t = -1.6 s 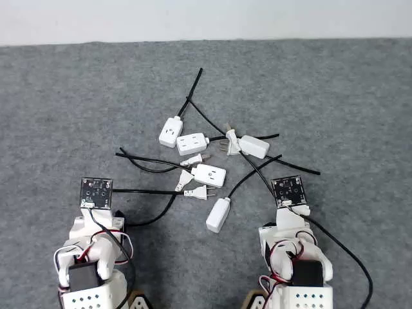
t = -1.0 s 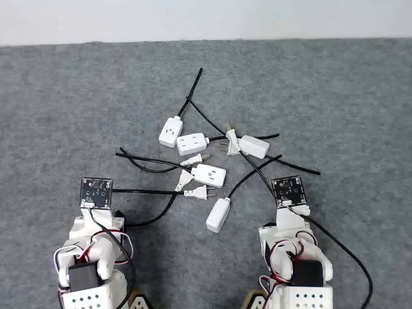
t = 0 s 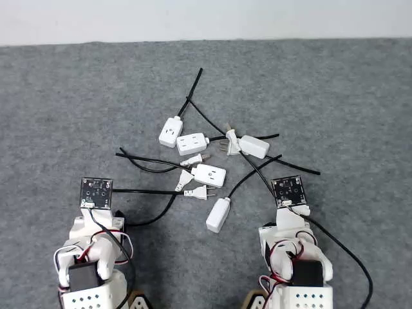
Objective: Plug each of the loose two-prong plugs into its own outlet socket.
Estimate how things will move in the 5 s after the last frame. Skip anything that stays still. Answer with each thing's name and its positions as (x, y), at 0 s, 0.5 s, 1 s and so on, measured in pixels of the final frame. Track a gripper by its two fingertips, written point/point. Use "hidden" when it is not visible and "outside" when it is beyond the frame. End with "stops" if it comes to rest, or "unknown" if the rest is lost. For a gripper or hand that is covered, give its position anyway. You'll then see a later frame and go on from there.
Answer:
white outlet socket with black cord: (220, 212) (220, 212) (220, 212) (220, 212) (220, 212) (220, 212) (220, 212) (207, 205) (192, 196) (154, 200) (185, 223)
white two-prong plug with black cord: (235, 143) (235, 143) (235, 143) (235, 143) (235, 143) (235, 143) (235, 143) (231, 144) (227, 145) (221, 146) (221, 146)
left gripper: (111, 211)/(118, 211) (114, 203)/(121, 203) (117, 194)/(124, 194) (152, 182)/(169, 185) (195, 201)/(213, 206) (203, 207)/(233, 215) (206, 213)/(232, 222) (194, 207)/(214, 217) (178, 198)/(194, 207) (142, 203)/(160, 211) (172, 227)/(203, 242)
right gripper: (269, 223)/(277, 222) (270, 221)/(278, 220) (271, 219)/(279, 219) (280, 221)/(287, 220) (288, 223)/(296, 221) stops

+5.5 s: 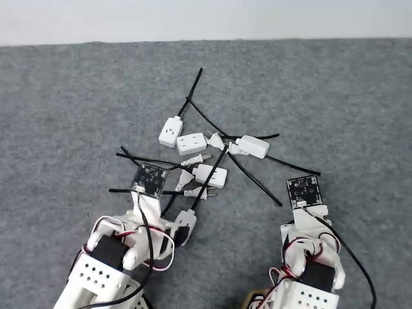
white outlet socket with black cord: (185, 223) (184, 224) (184, 224) (184, 224) (178, 210) (172, 202) (179, 207) (184, 211) stops
left gripper: (167, 221)/(187, 229) (170, 226)/(193, 236) (171, 227)/(196, 237) (171, 226)/(194, 234) (165, 215)/(187, 219) (160, 208)/(181, 211) (167, 212)/(188, 215) (171, 213)/(208, 215) (132, 209)/(178, 207) (101, 205)/(145, 198) (90, 201)/(134, 192)
right gripper: (290, 223)/(297, 221) (290, 223)/(297, 221) (290, 223)/(297, 221) (290, 223)/(297, 221) (290, 223)/(297, 221) (290, 223)/(297, 221) (290, 223)/(297, 221) (290, 223)/(297, 221) (284, 220)/(292, 218) (271, 212)/(281, 206) (257, 201)/(269, 190)

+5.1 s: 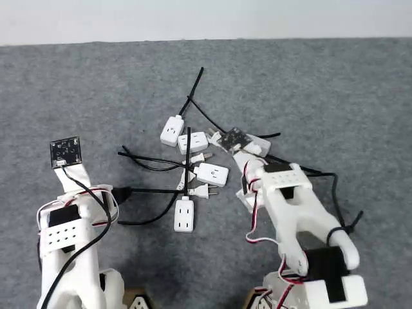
white two-prong plug with black cord: (223, 145) (224, 147) (226, 148) (227, 150) (247, 153) (268, 156) (284, 160) (287, 162) hidden hidden (285, 159)
right gripper: (254, 199)/(267, 187) (259, 195)/(270, 185) (265, 191)/(273, 183) (270, 187)/(276, 181) (289, 170)/(294, 165) (309, 154)/(313, 149) (324, 138)/(330, 135) (328, 125)/(341, 131) (313, 136)/(330, 144) (287, 164)/(305, 168) (290, 169)/(308, 164)

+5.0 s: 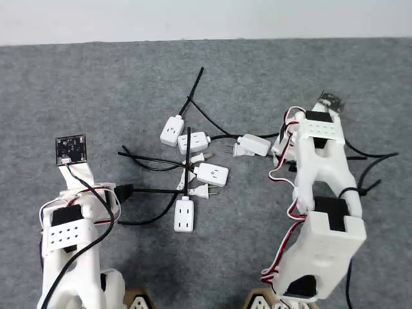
white two-prong plug with black cord: (285, 159) (284, 157) (283, 156) (283, 154) (283, 154) (284, 155) (284, 156) (279, 159) (264, 170) (254, 192) (255, 208)
right gripper: (290, 169)/(308, 164) (291, 162)/(307, 161) (292, 156)/(305, 158) (293, 150)/(304, 156) (295, 151)/(304, 156) (297, 152)/(305, 157) (295, 152)/(302, 157) (288, 151)/(296, 154) (271, 158)/(278, 160) (257, 180)/(267, 179) (256, 197)/(272, 194)

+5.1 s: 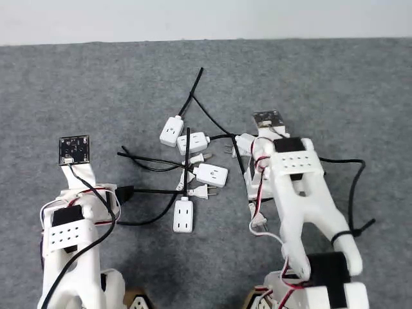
white two-prong plug with black cord: (256, 212) (256, 213) (252, 214) (253, 217) (241, 197) (207, 195) (183, 206) (182, 203) (182, 202) hidden hidden
left gripper: (93, 198)/(134, 189) (93, 198)/(134, 189) (93, 198)/(134, 189) (95, 199)/(136, 192) (103, 203)/(131, 204) (119, 205)/(132, 212) (129, 214)/(139, 222) (133, 218)/(142, 227) (132, 217)/(141, 226) (133, 220)/(141, 228) (133, 223)/(140, 230)
right gripper: (256, 201)/(274, 197) (246, 211)/(265, 209) (242, 212)/(261, 209) (244, 216)/(259, 211) (234, 199)/(247, 194) (203, 199)/(214, 192) (180, 209)/(191, 201) stops

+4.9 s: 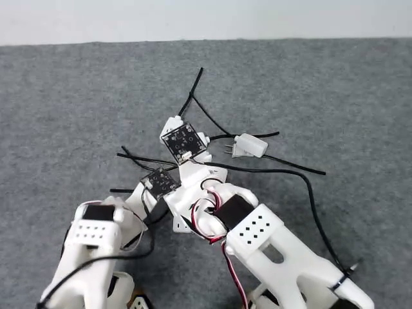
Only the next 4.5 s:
white two-prong plug with black cord: hidden hidden (188, 199) (186, 201) (184, 203) (186, 205) (184, 207) (179, 208) (178, 209) (181, 211)
left gripper: (134, 223)/(142, 230) (128, 222)/(136, 228) (123, 221)/(131, 227) stops
right gripper: (178, 207)/(189, 201) (180, 205)/(192, 199) (181, 203)/(194, 199) (180, 205)/(192, 200) (179, 207)/(191, 200) (180, 209)/(192, 202) (179, 212)/(190, 204) (174, 213)/(184, 204) (174, 214)/(183, 206) (176, 215)/(186, 207)

